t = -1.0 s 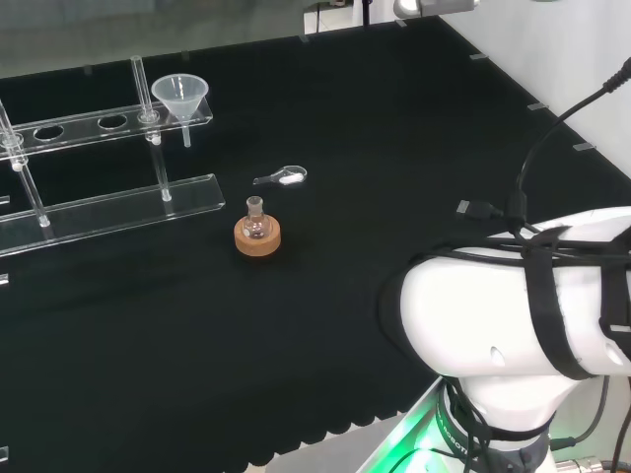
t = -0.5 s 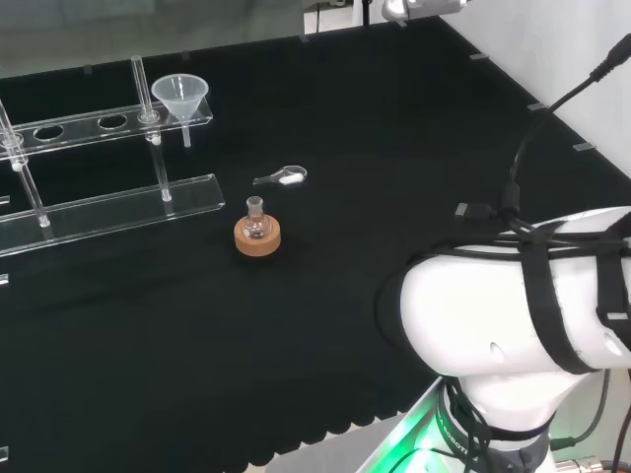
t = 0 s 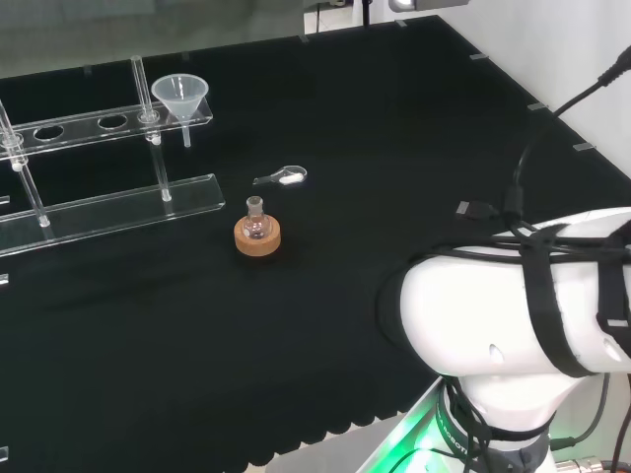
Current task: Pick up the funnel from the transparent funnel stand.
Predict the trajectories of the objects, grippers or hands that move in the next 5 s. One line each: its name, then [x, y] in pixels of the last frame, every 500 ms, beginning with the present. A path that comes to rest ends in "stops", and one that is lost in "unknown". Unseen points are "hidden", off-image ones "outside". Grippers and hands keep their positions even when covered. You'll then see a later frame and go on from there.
robot's hand: outside outside outside outside [162, 5] [144, 39] [138, 60] [140, 74] [149, 85] [131, 80] [154, 85]

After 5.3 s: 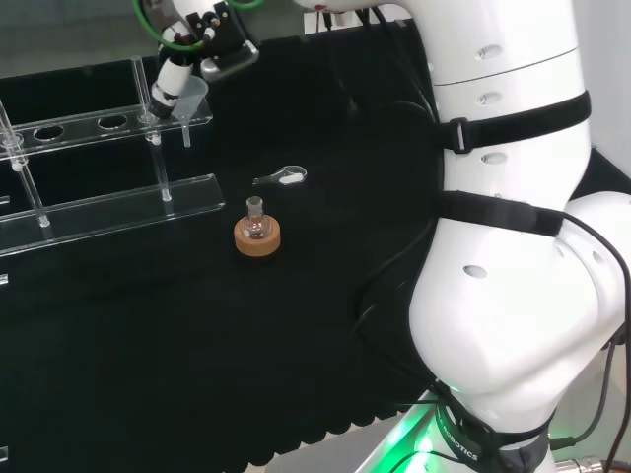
translucent plastic funnel: [180, 101] [180, 101] [180, 101] [181, 102] [183, 102] [183, 102] [184, 102] [185, 102] [184, 86] [180, 59] [177, 33]
robot's hand: [146, 83] [134, 86] [134, 85] [157, 94] [148, 79] [148, 78] [150, 83] [155, 94] [162, 89] [149, 28] [160, 23]

